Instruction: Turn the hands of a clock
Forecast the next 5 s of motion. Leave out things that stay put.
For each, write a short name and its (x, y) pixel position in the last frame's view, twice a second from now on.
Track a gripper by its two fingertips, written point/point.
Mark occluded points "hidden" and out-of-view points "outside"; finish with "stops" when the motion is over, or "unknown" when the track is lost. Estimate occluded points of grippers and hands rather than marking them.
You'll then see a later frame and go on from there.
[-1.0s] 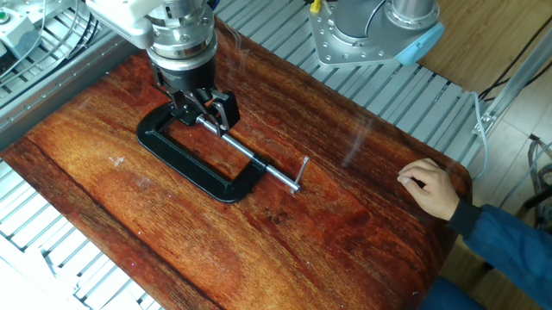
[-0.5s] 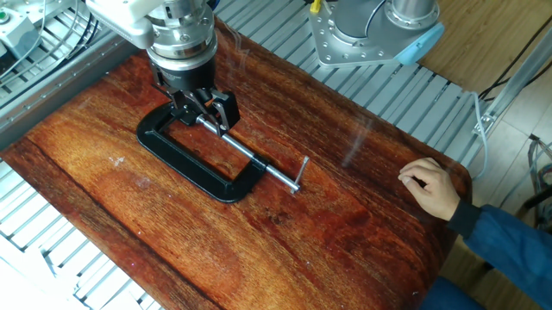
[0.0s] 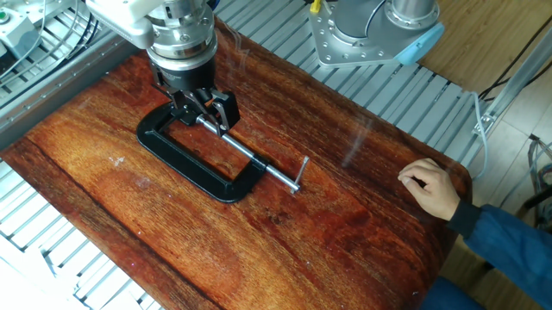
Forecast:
gripper: (220, 127)/(182, 102) (212, 108)/(212, 107) (217, 99)/(217, 99) (218, 98)/(217, 98) (217, 99)/(217, 98) (213, 102)/(213, 101) (202, 107)/(202, 107) (169, 116)/(168, 116) (173, 114)/(173, 113) (173, 119)/(172, 119) (154, 122)/(154, 122)

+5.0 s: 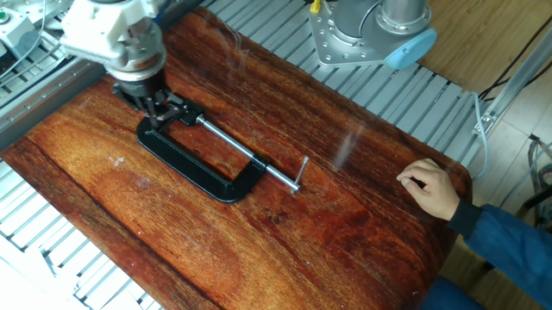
thin black clock hand: (168, 95) (168, 95) (168, 95) (168, 95) (168, 95) (176, 92) (185, 89) (192, 89) (198, 90) (203, 91) (203, 91)
gripper: (160, 121)/(159, 121) (147, 118)/(147, 118) (143, 109)/(143, 109) (148, 104)/(147, 104) (154, 100)/(154, 100) (169, 95)/(168, 95) (180, 91)/(180, 91) (190, 89)/(189, 89) (197, 89)/(197, 89) (202, 89)/(202, 89) (201, 87)/(201, 87)

